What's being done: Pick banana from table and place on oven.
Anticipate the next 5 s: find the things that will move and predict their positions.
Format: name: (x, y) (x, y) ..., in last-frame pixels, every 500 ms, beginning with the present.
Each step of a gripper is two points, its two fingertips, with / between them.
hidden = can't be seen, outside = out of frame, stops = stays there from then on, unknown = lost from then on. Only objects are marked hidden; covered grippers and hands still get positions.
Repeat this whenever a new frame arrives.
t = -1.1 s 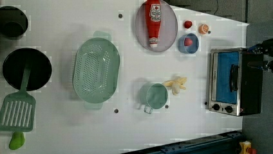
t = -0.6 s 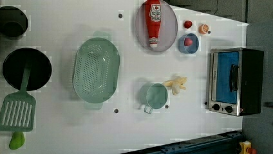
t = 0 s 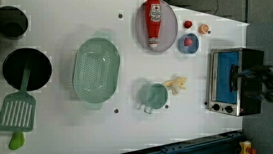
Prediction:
peeled toy banana: (176, 84) (176, 84) (176, 84) (176, 84) (179, 82) (188, 79) (227, 70) (257, 70) (263, 83) (257, 89) (256, 86)
black two-finger gripper: (233, 75)/(247, 93) (195, 75)/(206, 89) (182, 76)/(193, 89) (172, 79)/(182, 90) (173, 79)/(182, 87) (181, 77)/(189, 83) (219, 69)/(229, 76) (250, 67)/(260, 75) (257, 80)/(266, 87) (251, 86)/(259, 93) (252, 80)/(260, 91)

